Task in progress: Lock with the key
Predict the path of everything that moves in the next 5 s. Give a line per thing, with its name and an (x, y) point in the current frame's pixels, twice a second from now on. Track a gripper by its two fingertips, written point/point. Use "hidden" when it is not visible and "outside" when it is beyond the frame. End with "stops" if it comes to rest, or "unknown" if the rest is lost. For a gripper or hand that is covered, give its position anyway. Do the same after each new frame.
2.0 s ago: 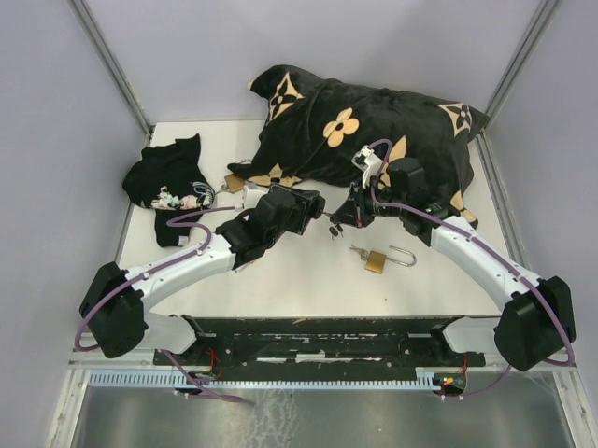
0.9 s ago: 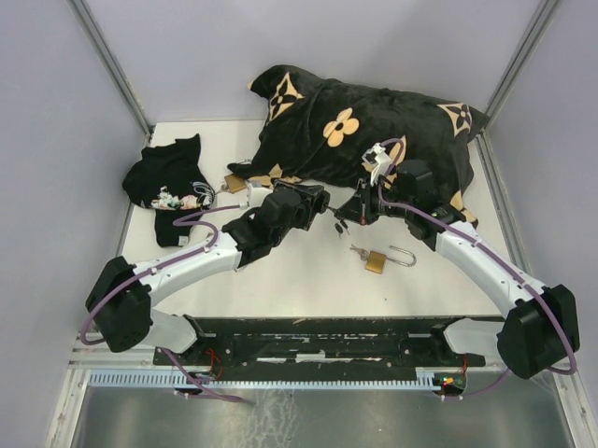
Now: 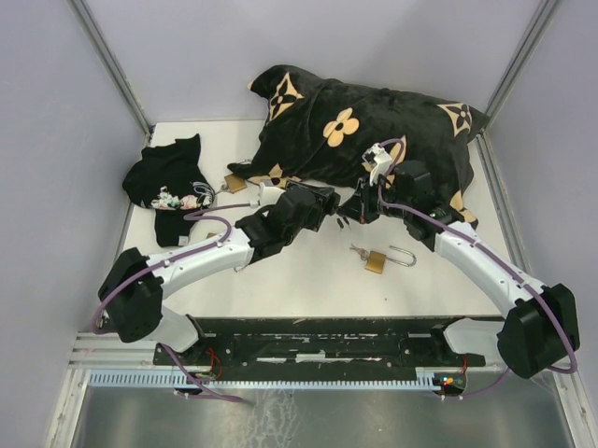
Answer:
black padlock: (321, 198) (322, 189) (322, 181) (325, 170) (324, 166) (319, 176) (316, 184) (315, 185) (318, 186) (315, 199) (312, 206)
black-headed keys: (342, 217) (346, 208) (345, 204) (348, 195) (349, 192) (347, 200) (345, 207) (345, 207) (347, 206) (345, 215) (342, 221)
robot's left gripper: (328, 210)/(333, 192) (331, 201)/(338, 184) (338, 211)/(350, 190) (317, 215)/(333, 203) (317, 194)/(325, 203) (321, 179)/(328, 186) (328, 176)/(330, 178) (322, 185)/(330, 192) (283, 212)/(298, 229) (274, 197)/(292, 225) (288, 195)/(298, 218)
robot's right gripper: (340, 207)/(340, 207) (344, 199)/(344, 199) (344, 182)/(345, 182) (349, 176)/(349, 176) (348, 174)/(348, 174) (341, 186)/(341, 186) (340, 189)/(340, 188) (339, 191)/(339, 191) (342, 189)/(342, 189) (339, 202)/(339, 202) (335, 209)/(335, 209)

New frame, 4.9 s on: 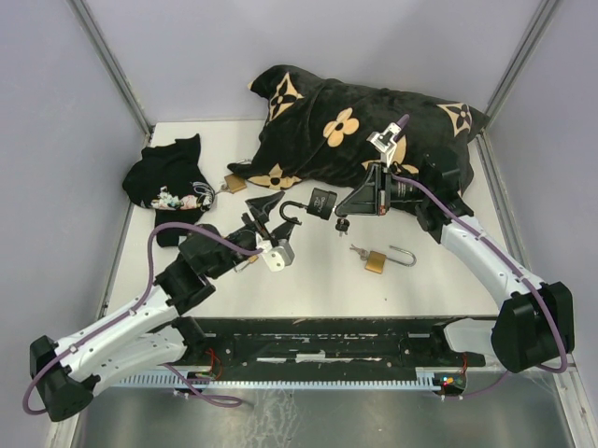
black padlock: (312, 205) (311, 208) (313, 213) (316, 225) (319, 234) (320, 237) (320, 238) (320, 238) (320, 240) (303, 260) (301, 246)
black-headed keys: (342, 220) (341, 223) (342, 228) (347, 236) (350, 243) (350, 246) (350, 247) (350, 247) (350, 250) (324, 273) (321, 260)
robot's left gripper: (286, 194)/(297, 217) (292, 201)/(297, 214) (298, 207)/(300, 214) (300, 215)/(303, 224) (295, 213)/(306, 235) (287, 234)/(297, 257) (301, 228)/(305, 238) (304, 236)/(305, 241) (307, 240)/(307, 242) (304, 244)/(305, 245) (303, 225)/(304, 226)
robot's right gripper: (335, 208)/(335, 208) (335, 212)/(335, 212) (335, 216)/(335, 216) (339, 227)/(339, 226) (344, 235)/(344, 235) (344, 237)/(344, 236) (344, 237)/(344, 237) (344, 238)/(344, 238) (344, 239)/(344, 237) (339, 231)/(337, 224) (328, 244)/(328, 226)

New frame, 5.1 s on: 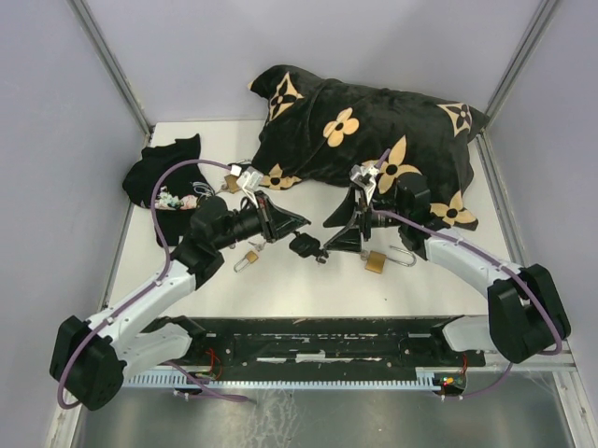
black padlock: (302, 243) (311, 214) (314, 209) (316, 206) (316, 203) (314, 201) (312, 200) (313, 205) (314, 210) (315, 215) (319, 214)
black-headed keys: (321, 257) (332, 230) (331, 229) (339, 227) (343, 226) (342, 224) (340, 222) (343, 224) (347, 226) (350, 228) (352, 226)
robot's left gripper: (304, 219)/(305, 220) (308, 189)/(309, 189) (310, 182)/(311, 182) (309, 180)/(309, 180) (306, 178)/(306, 177) (302, 173)/(302, 173) (296, 171)/(296, 167) (258, 183)/(275, 202) (278, 185)/(290, 214) (299, 206)/(301, 216) (305, 210)/(306, 214)
robot's right gripper: (324, 245)/(324, 224) (311, 228)/(312, 200) (307, 233)/(307, 207) (308, 221)/(307, 201) (310, 213)/(309, 195) (310, 210)/(310, 200) (311, 211)/(310, 202) (319, 211)/(317, 205) (323, 221)/(321, 216) stops

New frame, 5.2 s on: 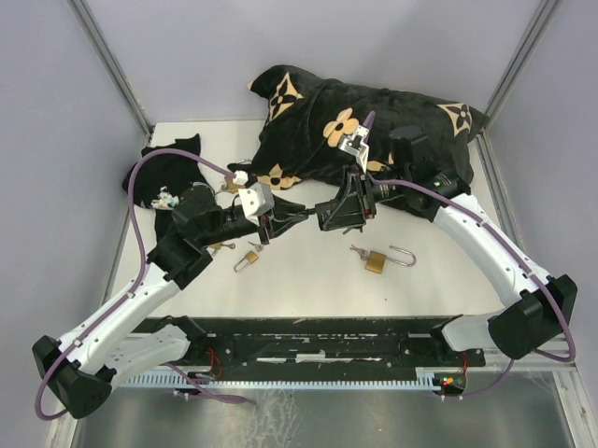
black padlock: (320, 214) (322, 218) (324, 219) (327, 215) (327, 214) (327, 214) (328, 214) (332, 213) (335, 212) (340, 212) (342, 209)
black-headed keys: (352, 226) (354, 226) (356, 225) (358, 221) (359, 219) (359, 219) (359, 219) (362, 220) (363, 219) (365, 218) (367, 216)
robot's left gripper: (305, 207)/(307, 214) (307, 213)/(309, 219) (314, 221)/(314, 222) (297, 211)/(303, 231) (304, 210)/(308, 226) (308, 215)/(308, 222) (310, 221)/(310, 221) (317, 223)/(317, 223) (320, 220)/(320, 220) (331, 222)/(331, 222) (333, 220)/(333, 220)
robot's right gripper: (324, 225)/(322, 220) (327, 228)/(325, 221) (329, 228)/(327, 221) (332, 223)/(329, 214) (335, 223)/(330, 213) (333, 222)/(329, 212) (334, 223)/(329, 213) (337, 225)/(332, 215) (336, 222)/(332, 213) stops

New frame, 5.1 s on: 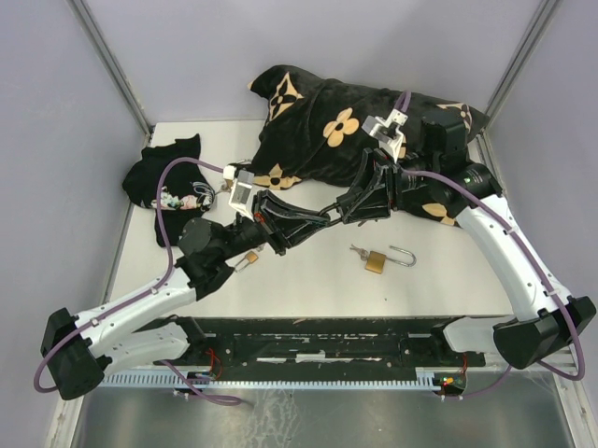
black padlock: (342, 209) (344, 194) (346, 184) (351, 177) (356, 184) (358, 187) (349, 192) (339, 195) (338, 195) (338, 196) (319, 193)
black-headed keys: (367, 216) (369, 204) (371, 197) (376, 194) (380, 201) (382, 202) (373, 207) (363, 210) (361, 211) (361, 211) (333, 202)
robot's left gripper: (334, 219)/(334, 219) (336, 202)/(336, 202) (339, 185)/(339, 185) (345, 184)/(345, 184) (353, 196)/(353, 196) (358, 197)/(358, 197) (351, 201)/(353, 206) (334, 230)/(339, 236) (324, 209)/(330, 213) (330, 199)/(330, 199) (306, 195)/(306, 195)
robot's right gripper: (338, 219)/(333, 209) (338, 206)/(335, 197) (338, 190)/(338, 183) (341, 186)/(339, 178) (347, 195)/(343, 186) (349, 197)/(345, 188) (346, 197)/(343, 191) (333, 197)/(332, 193) (332, 198)/(331, 194) (333, 201)/(332, 197) (342, 198)/(341, 189)

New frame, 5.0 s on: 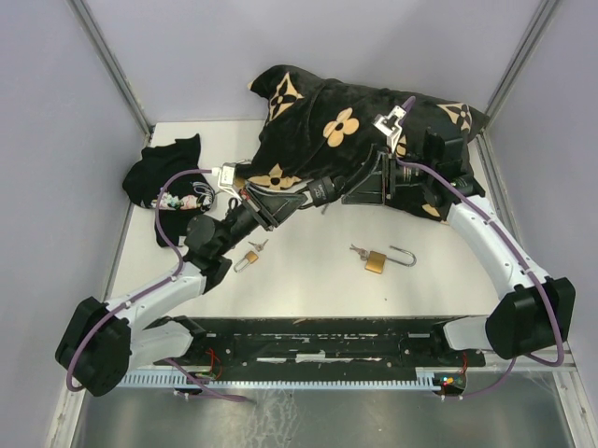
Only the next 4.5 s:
black padlock: (317, 192) (321, 201) (301, 197) (287, 205) (288, 221) (282, 220) stops
black-headed keys: (330, 202) (347, 203) (347, 203) (340, 211) (317, 214) stops
robot's left gripper: (306, 195)/(306, 195) (309, 201)/(309, 201) (290, 198)/(290, 198) (277, 207)/(277, 207) (282, 222)/(282, 221) (248, 209)/(266, 197) (251, 203)/(269, 197) (261, 232)/(271, 229) (254, 236)/(261, 233) (257, 240)/(263, 235)
robot's right gripper: (342, 198)/(341, 189) (341, 190)/(341, 186) (348, 186)/(348, 186) (337, 203)/(337, 203) (313, 202)/(315, 202) (318, 199)/(332, 194) (372, 234)/(382, 219) (400, 264)/(407, 249) (396, 262)/(402, 250) (393, 262)/(397, 253)

